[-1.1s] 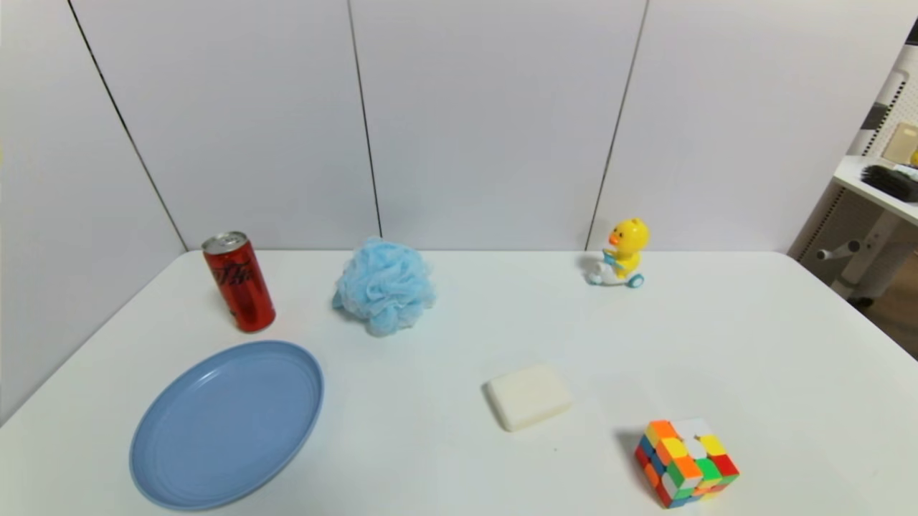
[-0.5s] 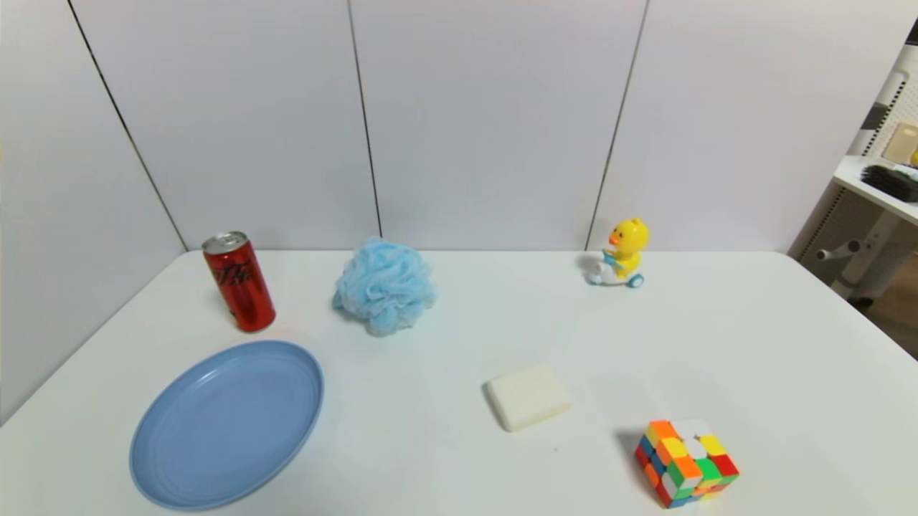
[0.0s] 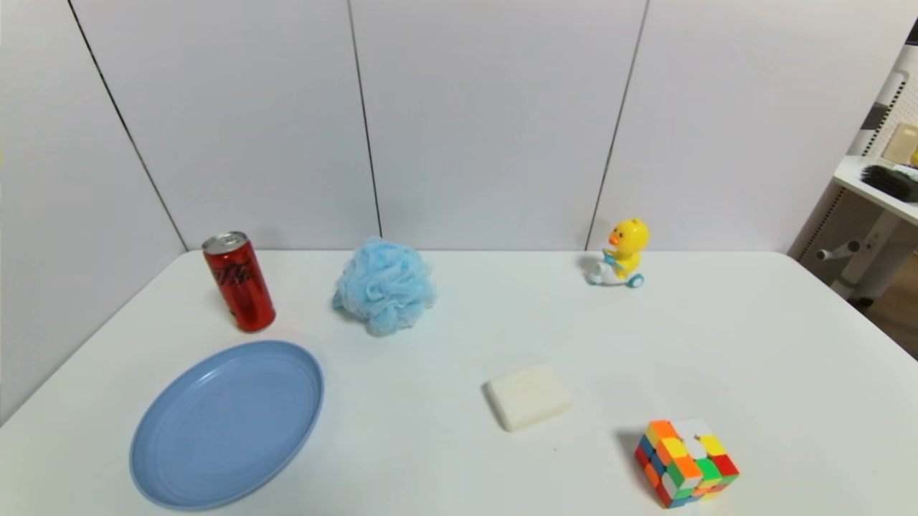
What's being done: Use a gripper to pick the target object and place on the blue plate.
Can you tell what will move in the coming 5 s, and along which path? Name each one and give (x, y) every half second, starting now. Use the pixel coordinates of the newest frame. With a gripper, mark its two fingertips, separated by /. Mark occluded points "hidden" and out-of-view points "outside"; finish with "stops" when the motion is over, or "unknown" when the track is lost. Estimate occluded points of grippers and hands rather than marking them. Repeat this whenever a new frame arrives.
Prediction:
light blue bath pouf: (384, 285) (384, 285) (384, 285) (384, 285) (384, 285) (384, 284) (383, 280) (382, 275) (389, 265) (393, 250) (336, 213)
robot's left gripper: outside outside/(21, 390) (89, 115)/(193, 148) (301, 154)/(373, 185) (362, 236)/(419, 259) (378, 268)/(432, 283) (369, 268)/(422, 280) (372, 274)/(424, 287) (386, 270)/(420, 278) (394, 259)/(403, 261) (328, 202)/(340, 205)

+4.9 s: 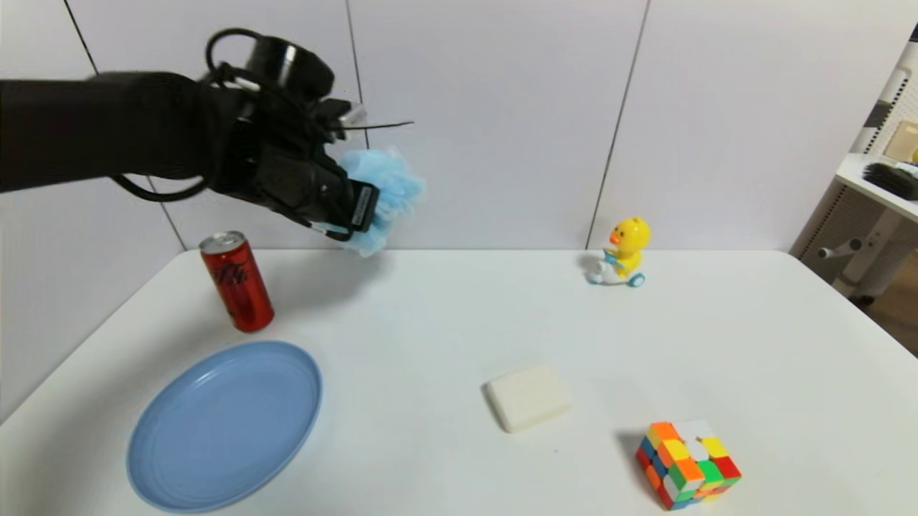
light blue bath pouf: (367, 199) (254, 256) (198, 373) (221, 409) (223, 413) stops
robot's left gripper: (361, 212)/(372, 214) (225, 270)/(239, 274) (163, 390)/(177, 396) (165, 400)/(215, 421) (125, 331)/(202, 357) outside/(41, 354) outside outside outside stops

